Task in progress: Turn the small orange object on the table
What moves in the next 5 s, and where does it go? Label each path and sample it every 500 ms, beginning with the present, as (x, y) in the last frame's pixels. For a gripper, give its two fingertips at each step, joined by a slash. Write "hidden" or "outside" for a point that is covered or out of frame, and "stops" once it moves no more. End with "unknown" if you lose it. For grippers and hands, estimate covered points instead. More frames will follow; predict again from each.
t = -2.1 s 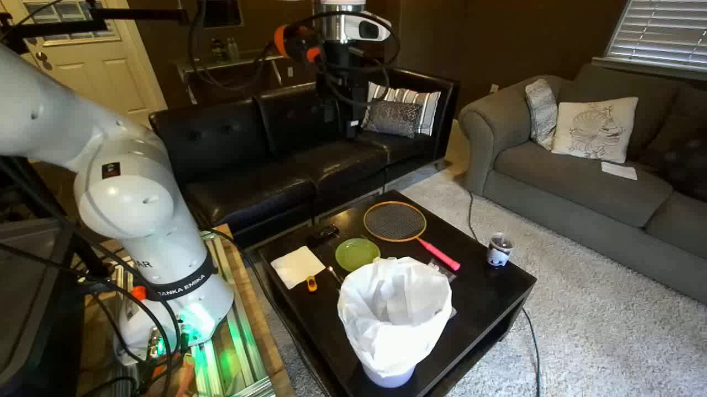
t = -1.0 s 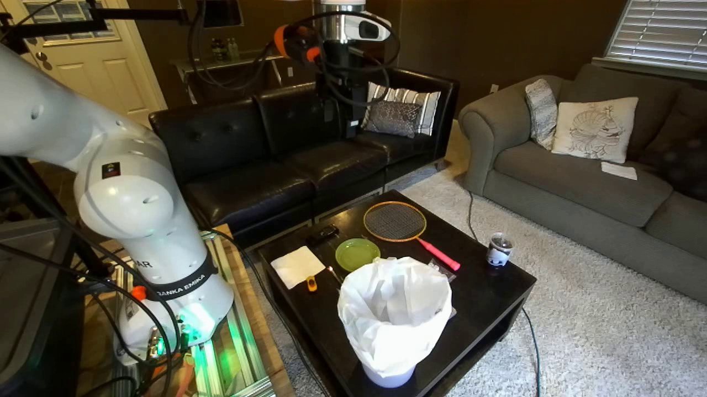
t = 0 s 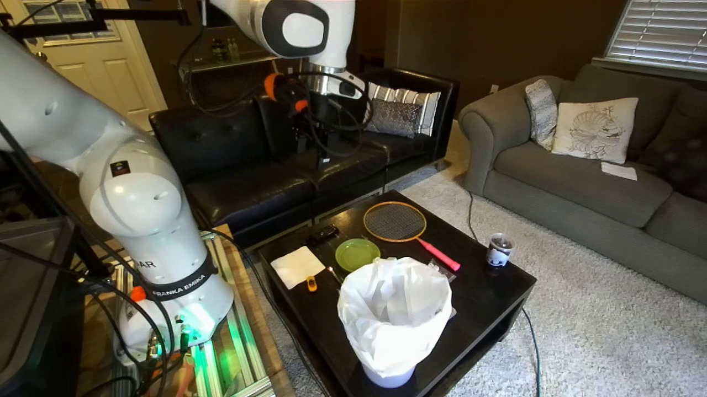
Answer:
gripper: (323, 169)/(304, 152) (312, 190)/(295, 171) (306, 204)/(290, 184) (306, 207)/(291, 186) (303, 207)/(288, 187) (302, 216)/(293, 197) (310, 229)/(307, 211) (309, 231)/(308, 213) (297, 243)/(301, 225) (300, 251)/(307, 233) (299, 265)/(309, 247)

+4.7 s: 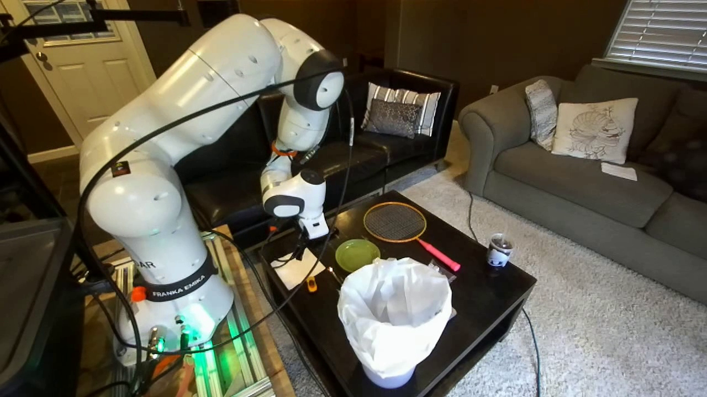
gripper: (301, 258)/(309, 240) (299, 268)/(310, 252) (298, 274)/(312, 258) (298, 278)/(312, 264) (304, 281)/(319, 267) (306, 287)/(322, 272) (309, 287)/(319, 278) (314, 285)/(319, 280) (320, 277)/(323, 271) (317, 278)/(317, 271) (313, 282)/(311, 275)

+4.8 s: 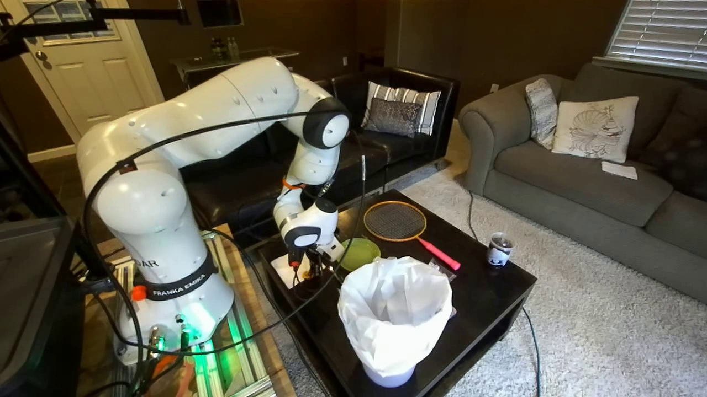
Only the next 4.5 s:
gripper: (314, 280)/(313, 273) (314, 283)/(311, 277) (315, 283)/(312, 277) (315, 285)/(312, 279) (316, 286)/(312, 281) (317, 288)/(312, 279) (326, 281)/(317, 266) (332, 270)/(322, 255) (326, 261)/(317, 245) (319, 250)/(312, 233)

